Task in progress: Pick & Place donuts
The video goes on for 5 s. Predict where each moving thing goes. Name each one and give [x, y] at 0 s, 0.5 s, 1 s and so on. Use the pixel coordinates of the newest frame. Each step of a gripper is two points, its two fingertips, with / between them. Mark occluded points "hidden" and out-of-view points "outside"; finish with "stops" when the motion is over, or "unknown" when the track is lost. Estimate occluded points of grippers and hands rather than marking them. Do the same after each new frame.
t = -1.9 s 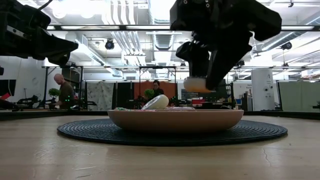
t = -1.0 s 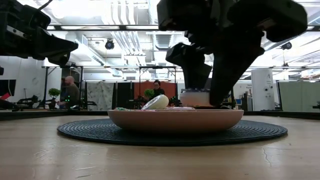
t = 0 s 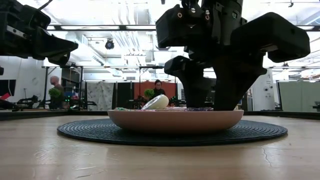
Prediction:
right gripper: [197, 118]/[221, 124] [190, 118]/[223, 124] [189, 105]/[217, 107] [186, 84]/[202, 81] [195, 79]/[199, 80] [219, 86]/[221, 87] [236, 94]/[239, 95] [236, 79]/[238, 80] [235, 54]/[236, 55] [239, 38]/[240, 40] [246, 39]/[247, 40]

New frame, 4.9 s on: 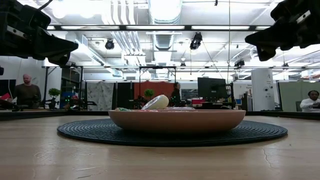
right gripper: [245, 39]/[246, 40] [248, 38]/[249, 39] [250, 37]/[251, 38] [252, 38]/[252, 40] [253, 40]/[253, 42] stops

